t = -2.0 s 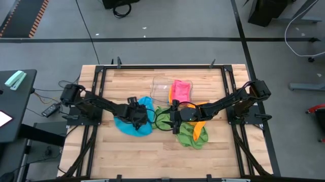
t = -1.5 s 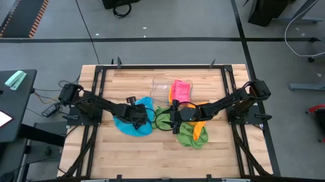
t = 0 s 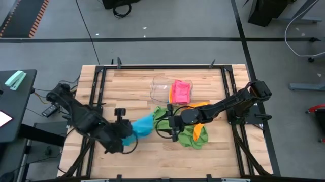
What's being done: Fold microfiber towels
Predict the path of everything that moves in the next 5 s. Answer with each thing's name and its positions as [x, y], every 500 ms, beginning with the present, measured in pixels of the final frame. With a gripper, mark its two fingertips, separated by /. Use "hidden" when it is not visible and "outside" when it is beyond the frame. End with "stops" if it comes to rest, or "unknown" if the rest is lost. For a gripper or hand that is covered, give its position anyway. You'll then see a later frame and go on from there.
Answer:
blue microfiber towel: [137, 128] [138, 147] [140, 139] [146, 129] [149, 123] [151, 117] [156, 119] [160, 126] [164, 132] [165, 129] [165, 129]
robot's left gripper: [133, 129]/[133, 130] [134, 138]/[134, 139] [140, 125]/[141, 126] [146, 119]/[146, 120] [143, 106]/[143, 106] [149, 102]/[149, 103] [151, 104]/[152, 105] [150, 109]/[150, 110] [150, 126]/[150, 127] [152, 127]/[152, 127] [154, 126]/[154, 126]
robot's right gripper: [157, 130]/[155, 120] [160, 142]/[156, 132] [157, 139]/[155, 128] [161, 142]/[158, 133] [172, 149]/[167, 139] [169, 149]/[166, 140] [159, 124]/[161, 115] [160, 126]/[162, 116] [166, 136]/[166, 125] [169, 131]/[169, 121] [173, 129]/[173, 120]

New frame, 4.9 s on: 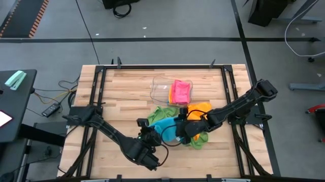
robot's left gripper: [154, 125]/[154, 126] [155, 124]/[156, 125] [157, 125]/[157, 126] [155, 125]/[155, 125] [158, 124]/[158, 125] [157, 116]/[157, 118] [151, 112]/[151, 114] [159, 129]/[159, 136] [163, 131]/[162, 137] [166, 132]/[163, 135] [166, 133]/[166, 133]
robot's right gripper: [172, 130]/[172, 120] [174, 124]/[174, 115] [174, 132]/[173, 123] [178, 130]/[176, 121] [181, 135]/[178, 125] [181, 135]/[180, 125] [179, 130]/[178, 122] [181, 129]/[180, 120] [186, 132]/[184, 123] [185, 130]/[184, 121] [185, 130]/[184, 120]

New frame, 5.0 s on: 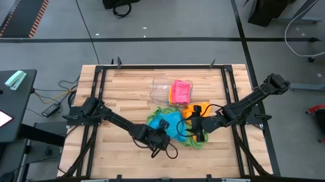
blue microfiber towel: [167, 126] [165, 125] [164, 123] [164, 122] [164, 123] [163, 125] [161, 129] stops
robot's left gripper: [166, 133]/[166, 133] [151, 105]/[152, 106] [159, 117]/[159, 124] [160, 136]/[160, 143] [160, 134]/[160, 138] [146, 152]/[145, 154] [150, 156]/[148, 160] [154, 156]/[151, 162] [152, 159]/[152, 159] stops
robot's right gripper: [185, 130]/[184, 120] [184, 129]/[184, 120] [184, 129]/[183, 119] [183, 128]/[183, 118] [183, 130]/[183, 120] [183, 131]/[183, 122] [183, 134]/[182, 125] [182, 135]/[181, 125] [182, 141]/[180, 131] [178, 144]/[176, 135] [180, 138]/[179, 132]

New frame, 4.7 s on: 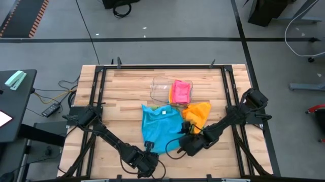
blue microfiber towel: [162, 129] [162, 129] [162, 131] [161, 133] [162, 134] [163, 141] [163, 140] [163, 136] [163, 131] stops
robot's left gripper: [153, 158]/[153, 159] [153, 158]/[153, 159] [153, 160]/[153, 160] [149, 161]/[149, 161] [143, 150]/[143, 151] [144, 166]/[144, 166] [143, 148]/[143, 148] [141, 125]/[141, 125] [142, 118]/[142, 119] [146, 127]/[145, 135] [148, 140]/[148, 149]
robot's right gripper: [179, 141]/[178, 133] [180, 136]/[180, 133] [180, 137]/[180, 137] [185, 133]/[185, 133] [186, 138]/[186, 138] [187, 158]/[186, 157] [180, 139]/[180, 138] [177, 122]/[177, 121] [177, 116]/[177, 113] [180, 117]/[180, 110] [178, 121]/[178, 114]

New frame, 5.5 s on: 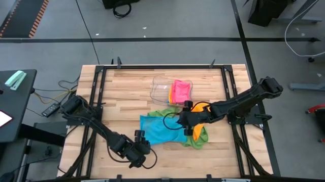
blue microfiber towel: [163, 130] [163, 130] [163, 130] [163, 130] [160, 129] [159, 129] [159, 128] [159, 126] [158, 126] [159, 130] [162, 138]
robot's left gripper: [147, 144]/[146, 152] [146, 144]/[145, 153] [146, 143]/[146, 149] [146, 143]/[146, 143] [147, 140]/[147, 141] [148, 133]/[148, 133] [147, 130]/[147, 131] [143, 129]/[144, 129] [139, 131]/[139, 132] [139, 129]/[139, 130] [147, 147]/[147, 148]
robot's right gripper: [176, 122]/[176, 115] [174, 125]/[174, 118] [173, 127]/[173, 120] [176, 138]/[174, 131] [171, 141]/[170, 133] [162, 139]/[162, 130] [161, 138]/[160, 130] [168, 133]/[168, 129] [173, 132]/[173, 131] [172, 123]/[172, 122] [178, 138]/[178, 138]

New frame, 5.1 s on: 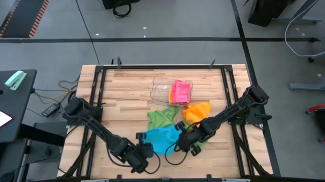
blue microfiber towel: [162, 140] [164, 146] [165, 147] stops
robot's left gripper: [149, 151]/[149, 152] [148, 156]/[148, 162] [143, 143]/[144, 148] [142, 144]/[142, 146] [146, 146]/[146, 147] [142, 144]/[142, 146] [143, 138]/[144, 143] [143, 140]/[143, 141] stops
robot's right gripper: [180, 143]/[179, 141] [193, 149]/[189, 142] [186, 145]/[183, 138] [183, 144]/[179, 138] [172, 141]/[169, 136] [169, 138]/[166, 133] [169, 140]/[167, 136] stops

